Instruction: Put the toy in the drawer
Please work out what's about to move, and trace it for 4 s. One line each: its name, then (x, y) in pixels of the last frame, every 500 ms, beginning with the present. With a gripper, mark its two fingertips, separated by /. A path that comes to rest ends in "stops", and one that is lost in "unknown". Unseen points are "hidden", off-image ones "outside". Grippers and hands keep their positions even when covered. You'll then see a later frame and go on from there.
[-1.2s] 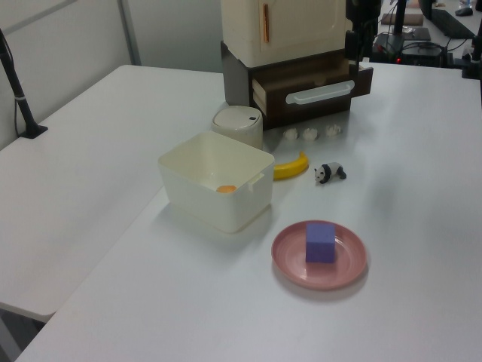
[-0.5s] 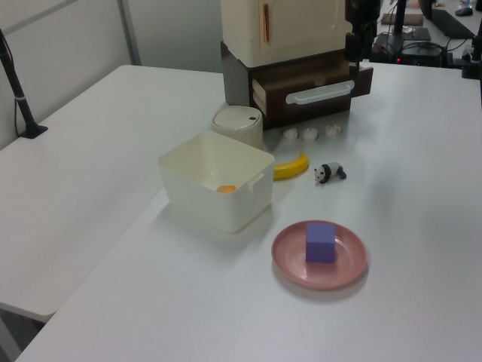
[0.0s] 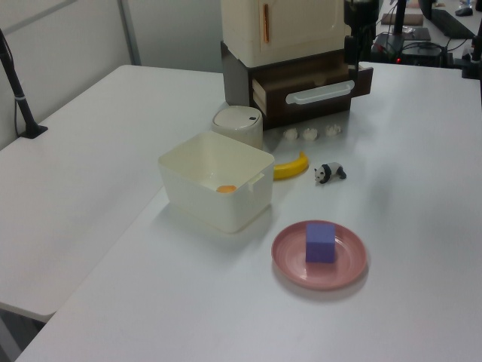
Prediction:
panda toy: (330, 173) (330, 173) (330, 173) (330, 173) (328, 169) (322, 128) (327, 66) (321, 64) (313, 80)
gripper: (366, 62)/(354, 77) (348, 85)/(345, 99) (332, 132)/(337, 146) (324, 163)/(330, 177) (325, 167)/(330, 175) (320, 125)/(323, 133) (328, 60)/(329, 67) (320, 63)/(321, 71) (318, 58)/(315, 75)

